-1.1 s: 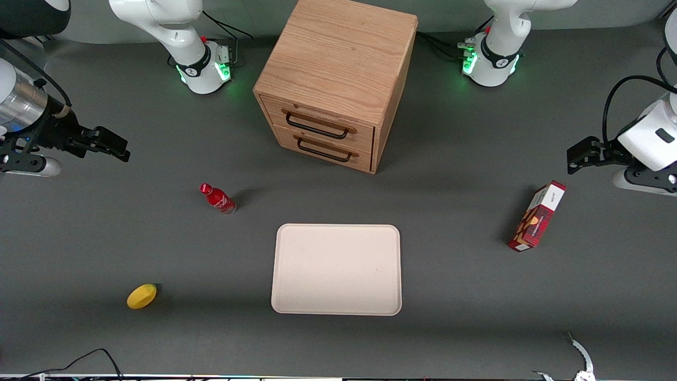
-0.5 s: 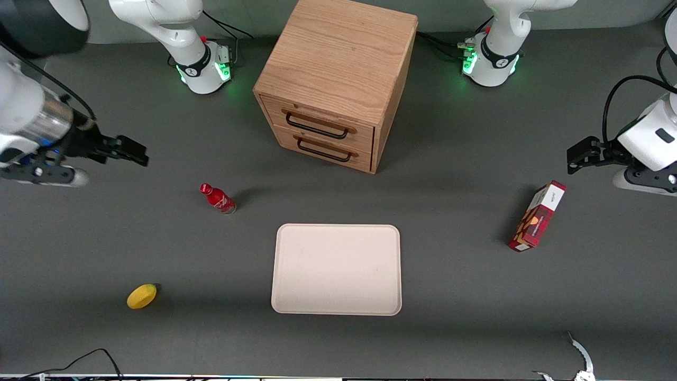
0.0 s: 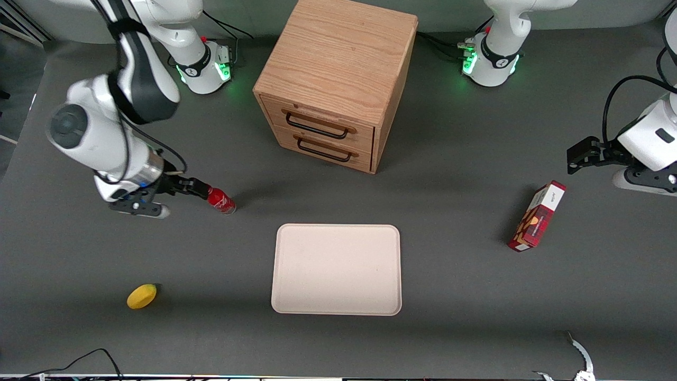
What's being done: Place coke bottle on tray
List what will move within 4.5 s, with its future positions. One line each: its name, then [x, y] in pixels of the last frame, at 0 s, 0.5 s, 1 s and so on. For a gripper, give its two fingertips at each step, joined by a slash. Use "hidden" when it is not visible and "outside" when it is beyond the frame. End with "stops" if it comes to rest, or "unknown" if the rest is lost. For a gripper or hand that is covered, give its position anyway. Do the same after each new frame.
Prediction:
red coke bottle: [218, 198] [218, 198] [218, 198] [209, 199] [186, 194] [239, 242] [277, 276] [280, 278] [283, 281] [285, 283]
left gripper: [209, 196]/[209, 187] [220, 197]/[221, 188] [214, 193]/[216, 186] [201, 192]/[203, 184] [171, 184]/[173, 175] [227, 238]/[230, 229] [265, 273]/[269, 266] [262, 267]/[266, 260] [258, 261]/[263, 253] [256, 257]/[261, 249]

